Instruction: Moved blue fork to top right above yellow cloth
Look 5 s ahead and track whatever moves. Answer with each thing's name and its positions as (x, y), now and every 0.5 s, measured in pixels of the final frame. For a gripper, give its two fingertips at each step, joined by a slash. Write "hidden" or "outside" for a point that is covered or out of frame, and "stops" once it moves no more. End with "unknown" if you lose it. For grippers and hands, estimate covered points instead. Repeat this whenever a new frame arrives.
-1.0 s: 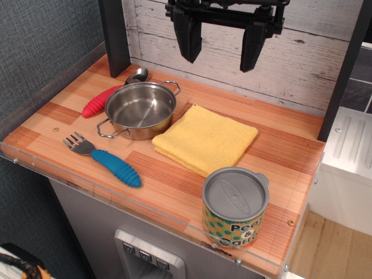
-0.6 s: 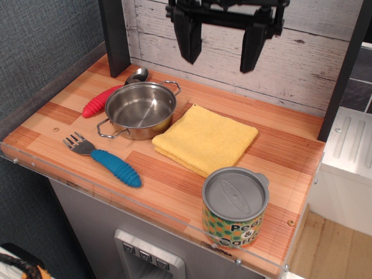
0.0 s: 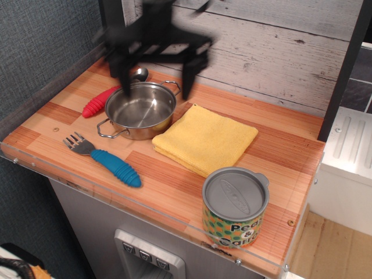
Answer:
blue-handled fork: (106, 161) (106, 161) (106, 161) (106, 161) (106, 161) (103, 159) (118, 128) (183, 109) (249, 90) (269, 111) (284, 125)
black robot gripper: (127, 98)/(185, 99) (110, 139)/(157, 124) (103, 167)/(141, 143) (107, 178)/(142, 154) (109, 186)/(137, 167) (110, 182)/(132, 166) (124, 151)/(145, 136) (182, 130)/(207, 121) (239, 110)/(269, 106) (258, 131)/(287, 130) (273, 146)/(301, 145)

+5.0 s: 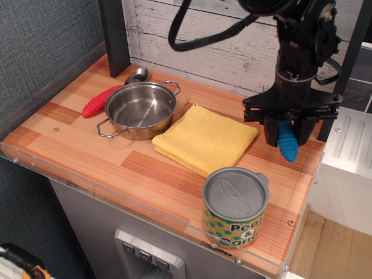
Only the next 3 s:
blue-handled fork: (284, 125) (285, 141) (288, 147) (282, 150) stops
black robot gripper: (273, 146)/(301, 145) (274, 161)/(302, 161) (276, 167)/(306, 167) (258, 154)/(306, 156) (250, 116)/(304, 123) (215, 83)/(264, 89) (181, 50)/(224, 56)

